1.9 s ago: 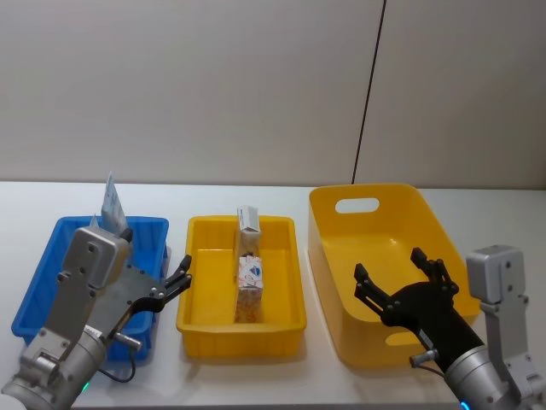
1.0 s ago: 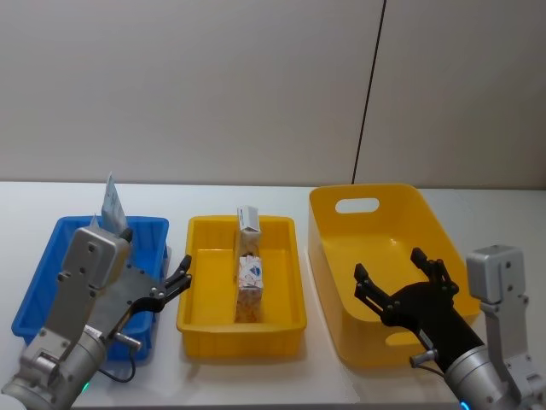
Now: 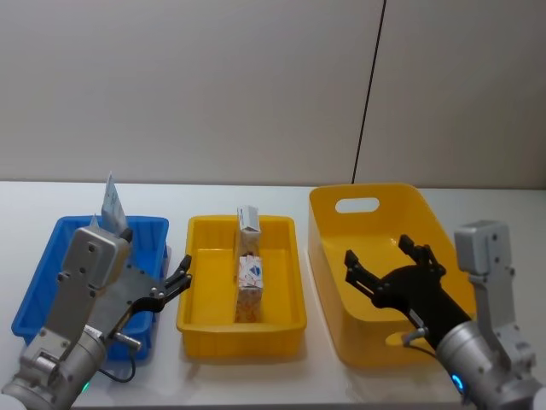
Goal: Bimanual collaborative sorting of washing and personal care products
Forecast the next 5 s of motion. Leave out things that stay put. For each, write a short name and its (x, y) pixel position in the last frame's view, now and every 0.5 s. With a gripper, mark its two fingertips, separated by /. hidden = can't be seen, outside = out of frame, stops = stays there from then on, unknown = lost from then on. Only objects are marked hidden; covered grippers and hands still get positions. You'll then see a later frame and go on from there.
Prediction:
orange and white patterned carton: (249, 290) (249, 290) (249, 290) (249, 290) (249, 290) (249, 290) (249, 290) (244, 289) (247, 273) (266, 230) (315, 201)
robot's right gripper: (348, 254)/(400, 238) (314, 241)/(365, 225) (283, 229)/(335, 218) (253, 231)/(304, 224) (232, 242)/(282, 238) (223, 258)/(272, 256) (220, 271)/(264, 269) (230, 279)/(251, 278) (236, 261)/(254, 261) (252, 209)/(271, 209) (314, 174)/(334, 175)

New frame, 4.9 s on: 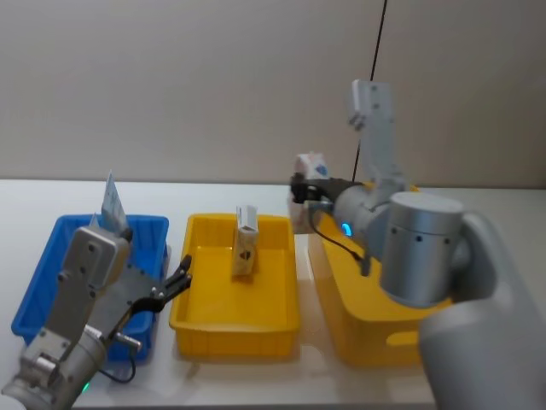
orange and white patterned carton: (308, 193) (345, 235) (382, 277) (397, 294) stops
light blue and white tube: (102, 274) (102, 274) (102, 274) (102, 274) (102, 274) (102, 274) (102, 274) (102, 274) (102, 274) (101, 274) (102, 261)
robot's left gripper: (132, 233)/(187, 260) (132, 232)/(187, 260) (132, 233)/(187, 260) (132, 232)/(187, 260) (127, 231)/(183, 258) (93, 222)/(151, 243) (66, 216)/(125, 231) (67, 232)/(124, 242) (71, 252)/(120, 256) (82, 257)/(109, 258) (85, 251)/(105, 252)
robot's right gripper: (298, 176)/(318, 176) (365, 186)/(385, 187) (389, 202)/(421, 205) (384, 198)/(438, 201) (371, 188)/(426, 180) (345, 201)/(398, 180) (329, 214)/(380, 187) (324, 218)/(375, 189) (323, 217)/(374, 187) stops

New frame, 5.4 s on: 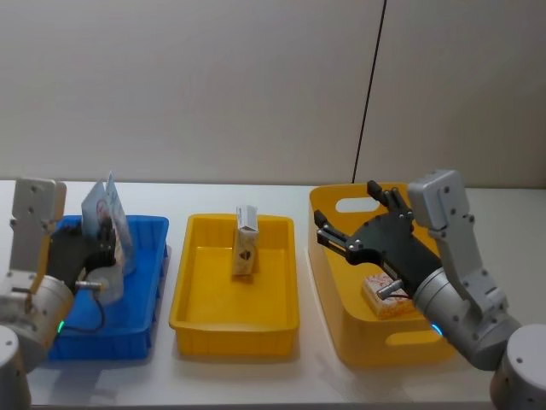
light blue and white tube: (103, 244) (111, 212) (152, 189) (190, 170) (215, 168) (241, 166) (261, 165) (278, 164) (294, 164) (346, 174) (399, 210)
robot's left gripper: (90, 221)/(107, 224) (99, 186)/(113, 189) (135, 161)/(149, 165) (185, 146)/(198, 150) (219, 142)/(232, 147) (239, 142)/(251, 149) (245, 143)/(258, 150) (237, 135)/(274, 155) (229, 132)/(282, 161) stops
robot's right gripper: (316, 214)/(368, 185) (304, 219)/(354, 190) (289, 226)/(336, 195) (269, 229)/(312, 195) (253, 225)/(293, 191) (240, 214)/(278, 179) (229, 198)/(251, 176) (236, 189)/(245, 181) (271, 184)/(279, 179) (326, 190)/(335, 186) (384, 213)/(403, 208)

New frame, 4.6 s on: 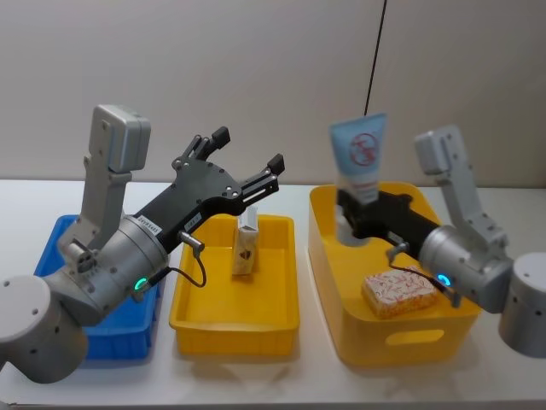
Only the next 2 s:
light blue and white tube: (357, 177) (409, 218) (418, 266) (430, 288) (439, 307)
robot's right gripper: (342, 194)/(350, 191) (389, 218)/(413, 212) (397, 231)/(442, 221) (401, 226)/(448, 214) (402, 223)/(449, 211)

